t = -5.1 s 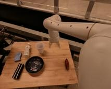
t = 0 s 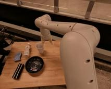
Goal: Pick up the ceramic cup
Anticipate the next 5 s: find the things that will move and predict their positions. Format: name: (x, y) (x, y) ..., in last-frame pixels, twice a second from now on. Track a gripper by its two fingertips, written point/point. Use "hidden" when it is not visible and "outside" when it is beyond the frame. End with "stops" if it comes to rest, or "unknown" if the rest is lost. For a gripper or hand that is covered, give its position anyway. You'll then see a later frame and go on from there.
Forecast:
robot's right gripper: (42, 46)/(52, 44) (42, 46)/(52, 44) (41, 47)/(51, 45) (41, 47)/(50, 45) (41, 48)/(50, 46) (40, 48)/(49, 46) (39, 47)/(48, 45) (38, 46)/(45, 45) (41, 47)/(43, 46) (40, 46)/(44, 45) (34, 44)/(44, 41)

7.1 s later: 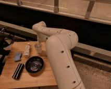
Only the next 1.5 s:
translucent plastic cup: (39, 48) (39, 48) (39, 47) (38, 43)
robot's right gripper: (39, 47)/(46, 45) (42, 46)/(44, 46) (41, 43)/(42, 43) (40, 41)/(41, 41)

